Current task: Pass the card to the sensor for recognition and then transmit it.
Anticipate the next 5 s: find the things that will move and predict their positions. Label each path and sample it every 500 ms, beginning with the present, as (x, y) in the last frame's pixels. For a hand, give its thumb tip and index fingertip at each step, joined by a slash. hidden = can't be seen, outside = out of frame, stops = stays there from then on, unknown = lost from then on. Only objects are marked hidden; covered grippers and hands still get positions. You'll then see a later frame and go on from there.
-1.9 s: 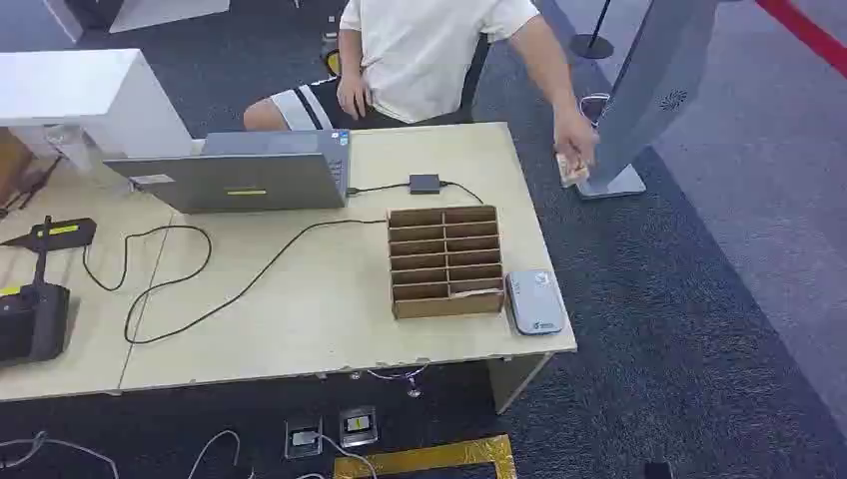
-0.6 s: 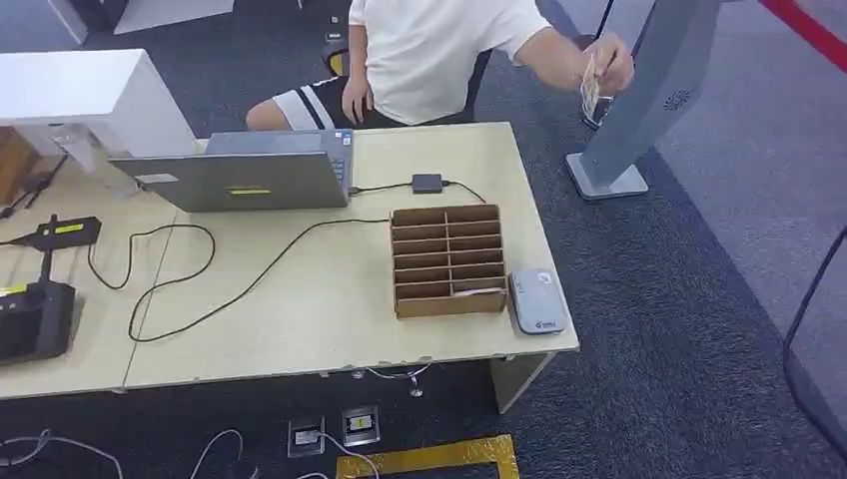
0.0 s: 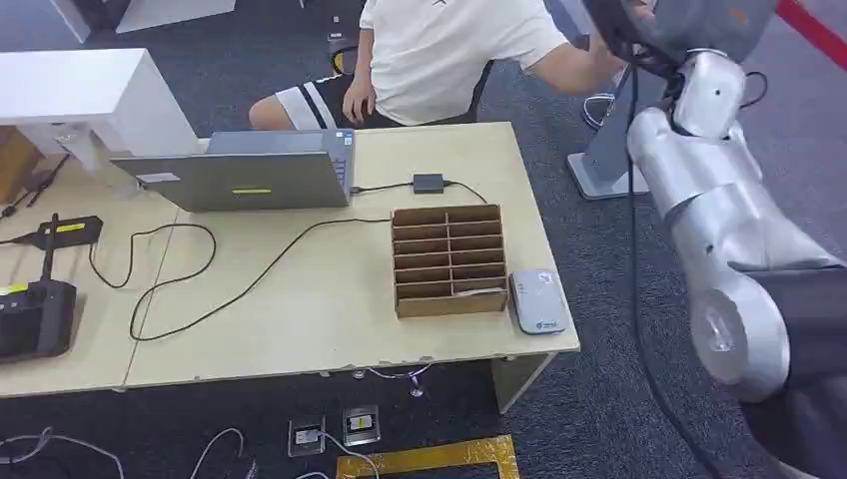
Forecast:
printed paper card: hidden (529, 34) (504, 116) (487, 171) hidden hidden (516, 204) hidden hidden hidden hidden
gray five-fingered robot hand: outside (578, 52)/(603, 6) (517, 84)/(532, 52) (479, 119)/(489, 85) (484, 154)/(496, 90) (486, 169)/(499, 105) (512, 194)/(527, 134) (522, 227)/(537, 172) (531, 260)/(546, 211) (536, 275)/(552, 229) (539, 284)/(557, 240)
human hand on the left: (375, 107)/(365, 118) (363, 106)/(355, 119) (362, 106)/(355, 119) (361, 106)/(355, 119) (361, 106)/(355, 119) (328, 72)/(313, 78) (322, 65)/(312, 68) (328, 65)/(316, 69) stops
human hand on the right: (611, 40)/(629, 24) (534, 26)/(548, 33) (503, 105)/(516, 108) (482, 148)/(495, 151) (468, 135)/(476, 144) (382, 107)/(376, 121) (389, 112)/(382, 123) stops

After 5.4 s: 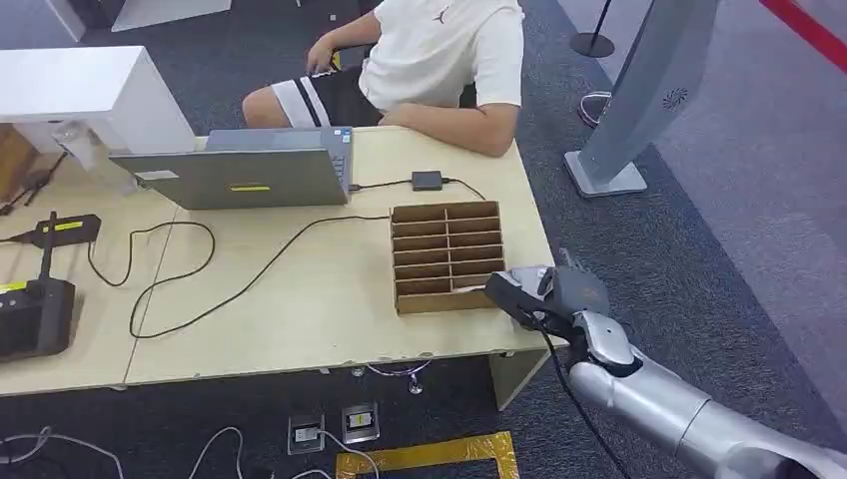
printed paper card: hidden hidden hidden hidden (491, 168) (477, 162) (449, 156) (386, 156) (386, 169) stops
gray five-fingered robot hand: (541, 291)/(561, 250) (545, 257)/(570, 214) (548, 222)/(580, 179) (519, 184)/(547, 131) (490, 155)/(516, 94) (478, 169)/(499, 109) (478, 185)/(492, 119) (470, 202)/(474, 120) (438, 259)/(429, 179) (434, 318)/(429, 245) (454, 326)/(455, 249)
human hand on the right: (388, 111)/(379, 123) (378, 93)/(371, 105) (369, 75)/(364, 87) (422, 108)/(429, 115) (465, 139)/(479, 144) (465, 148)/(476, 153) (446, 145)/(457, 149) (385, 127)/(386, 137) (377, 108)/(373, 119) stops

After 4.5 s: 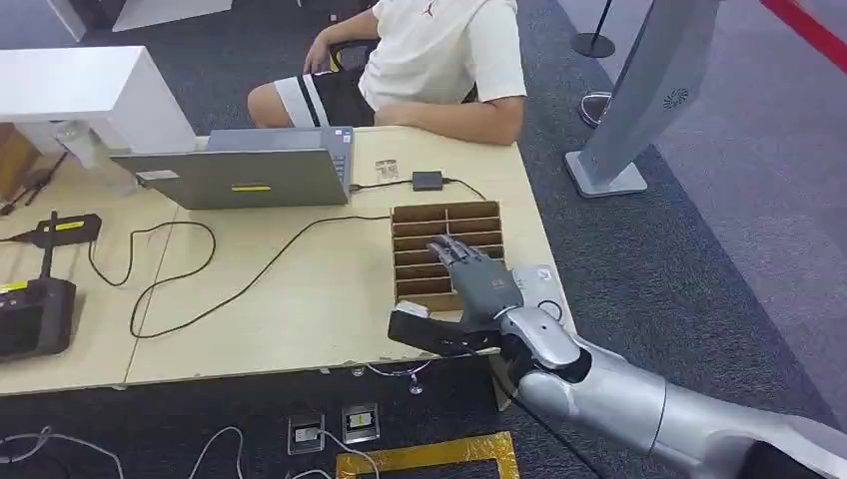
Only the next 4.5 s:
printed paper card: hidden (476, 288) (476, 288) (476, 288) (476, 288) (476, 292) (478, 298) (481, 246) (476, 169) (453, 163)
gray five-fingered robot hand: (434, 318)/(429, 245) (454, 326)/(455, 249) (469, 316)/(477, 240) (478, 313)/(487, 239) (481, 311)/(489, 240) (474, 294)/(497, 242) (474, 296)/(498, 241) (480, 234)/(500, 178) (474, 153)/(495, 81) (447, 147)/(461, 69)
human hand on the right: (383, 111)/(375, 122) (383, 110)/(375, 122) (383, 110)/(375, 122) (383, 110)/(375, 122) (383, 110)/(375, 122) (383, 110)/(376, 122) (378, 107)/(372, 119) (372, 92)/(368, 104) (430, 140)/(418, 131) (443, 171)/(422, 164)

